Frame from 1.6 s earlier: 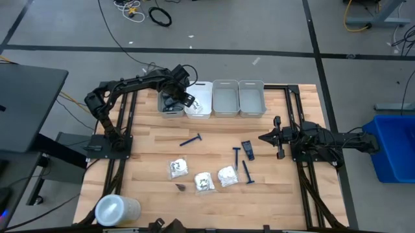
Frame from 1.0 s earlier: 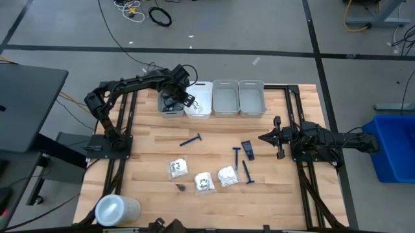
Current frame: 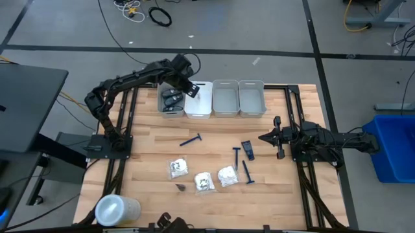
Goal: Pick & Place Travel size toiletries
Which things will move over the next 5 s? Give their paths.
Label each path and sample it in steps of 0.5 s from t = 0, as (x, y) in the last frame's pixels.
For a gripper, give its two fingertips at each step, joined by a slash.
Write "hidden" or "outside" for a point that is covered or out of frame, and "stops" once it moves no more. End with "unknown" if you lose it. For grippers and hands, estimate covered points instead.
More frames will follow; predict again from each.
robot's left gripper: (192, 90)/(192, 91) (199, 89)/(199, 89) (193, 89)/(197, 91) (195, 91)/(199, 94) (200, 106)/(203, 109) (193, 116)/(196, 120) (188, 130)/(190, 134) (185, 135)/(187, 140) (186, 138)/(188, 142) (187, 139)/(190, 146) (192, 134)/(196, 143)

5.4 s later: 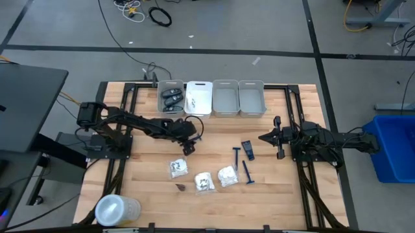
robot's left gripper: (193, 135)/(196, 143) (191, 134)/(194, 142) (192, 135)/(195, 143) (193, 136)/(195, 142) (193, 137)/(194, 141) (195, 137)/(195, 139) (198, 136)/(198, 137) (206, 127)/(206, 127) (207, 128)/(207, 128) (203, 130)/(203, 131) (200, 130)/(200, 131)

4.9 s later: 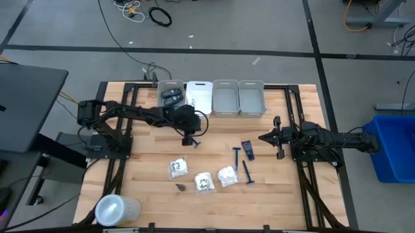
blue disposable razor: (191, 139) (191, 139) (191, 139) (191, 139) (191, 139) (191, 140) (192, 139) (194, 138) (202, 133) (215, 125) (225, 115)
robot's left gripper: (200, 129)/(200, 130) (201, 132)/(200, 135) (197, 135)/(194, 142) (196, 136)/(193, 142) (193, 137)/(190, 143) (192, 139)/(190, 142) (192, 140)/(191, 142) (193, 138)/(192, 140) (202, 132)/(202, 134) (216, 124)/(215, 125) (226, 115)/(226, 117)

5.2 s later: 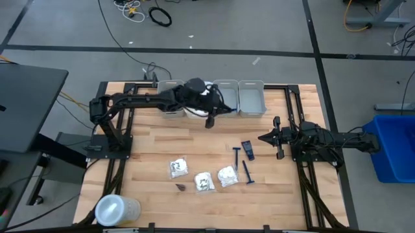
blue disposable razor: (228, 111) (234, 95) (235, 90) (235, 90) (235, 90) (235, 91) (235, 93) stops
robot's left gripper: (231, 110)/(230, 112) (237, 94)/(237, 97) (238, 90)/(238, 92) (238, 90)/(238, 92) (238, 90)/(238, 92) (239, 91)/(239, 93) (238, 94)/(238, 96) (238, 95)/(238, 97) stops
robot's right gripper: (258, 138)/(258, 138) (258, 138)/(258, 138) (261, 131)/(261, 131) (265, 116)/(266, 116) (262, 113)/(262, 112) (251, 109)/(251, 108) (247, 109)/(249, 104) (237, 105)/(242, 96) (229, 105)/(232, 96) (228, 104)/(230, 97) (228, 103)/(229, 99)

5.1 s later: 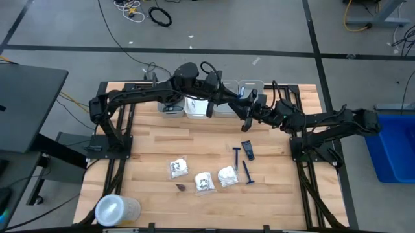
blue disposable razor: (235, 96) (235, 97) (237, 97) (236, 93) (237, 90) (242, 90) (249, 92) (252, 93) (251, 97) (253, 98) (256, 98)
robot's left gripper: (238, 98)/(237, 100) (238, 97)/(237, 101) (233, 88)/(232, 97) (230, 85)/(229, 92) (230, 86)/(229, 91) (225, 87)/(225, 89) (224, 86)/(224, 87) stops
robot's right gripper: (228, 103)/(229, 99) (228, 103)/(229, 101) (229, 102)/(229, 100) (229, 98)/(230, 96) (233, 96)/(234, 94) (239, 96)/(240, 95) (249, 99)/(251, 98) (253, 100)/(254, 99) (252, 104)/(254, 103) (250, 104)/(254, 101) (246, 104)/(250, 99)

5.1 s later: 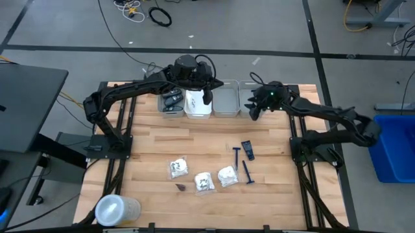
robot's left gripper: (223, 84)/(223, 84) (223, 84)/(223, 84) (223, 83)/(223, 84) (224, 95)/(225, 96) (221, 109)/(221, 110) stops
robot's right gripper: (245, 106)/(248, 101) (241, 122)/(242, 116) (242, 139)/(241, 131) (241, 147)/(240, 138) (241, 151)/(240, 142) (239, 154)/(237, 144) (239, 153)/(237, 144) (238, 153)/(236, 145) (238, 152)/(237, 147) stops

